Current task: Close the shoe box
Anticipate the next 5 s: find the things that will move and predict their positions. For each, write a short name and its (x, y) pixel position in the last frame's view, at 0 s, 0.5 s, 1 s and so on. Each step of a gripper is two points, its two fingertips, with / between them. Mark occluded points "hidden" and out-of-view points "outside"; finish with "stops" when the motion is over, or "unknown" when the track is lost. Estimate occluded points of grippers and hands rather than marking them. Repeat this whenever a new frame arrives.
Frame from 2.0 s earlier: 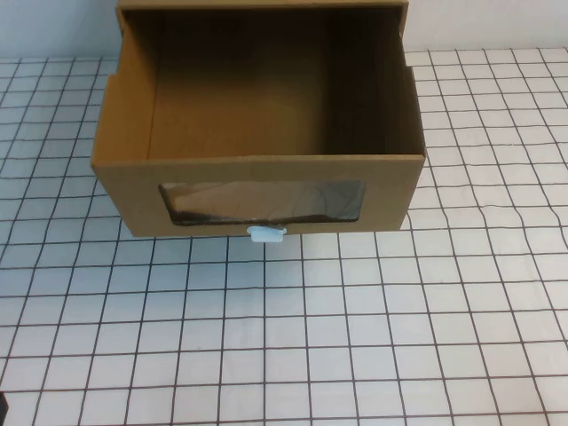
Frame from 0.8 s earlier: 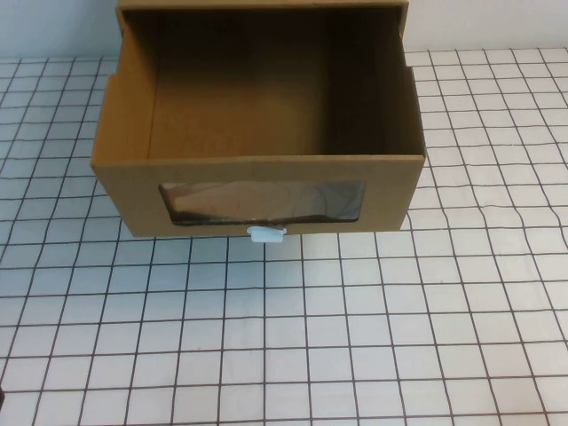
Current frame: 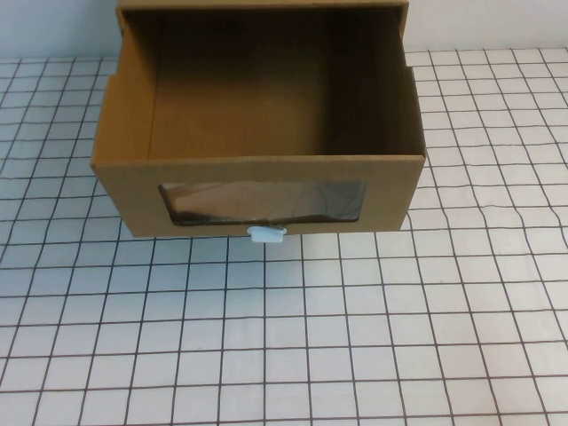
brown cardboard shoe box drawer with window: (259, 124) (259, 124) (259, 124) (259, 124) (259, 124) (259, 124) (259, 124) (263, 125) (267, 109) (268, 82) (269, 75)
right gripper: outside outside outside outside outside outside (228, 287)/(229, 274) (215, 296)/(214, 285) (237, 217)/(237, 208) (242, 154)/(242, 145) (237, 138)/(237, 129)

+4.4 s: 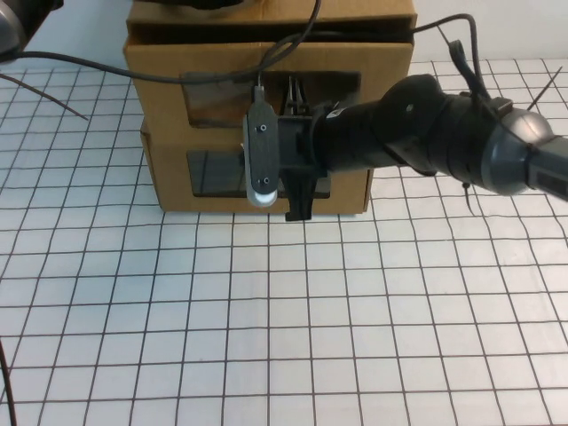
brown cardboard shoe box drawer with window: (268, 83) (269, 76) (270, 69) (270, 63) stops
right gripper: (243, 157)/(243, 148) (238, 141)/(238, 132) (234, 125)/(234, 116) (231, 106)/(231, 97) (238, 78)/(238, 68) outside outside outside outside outside outside

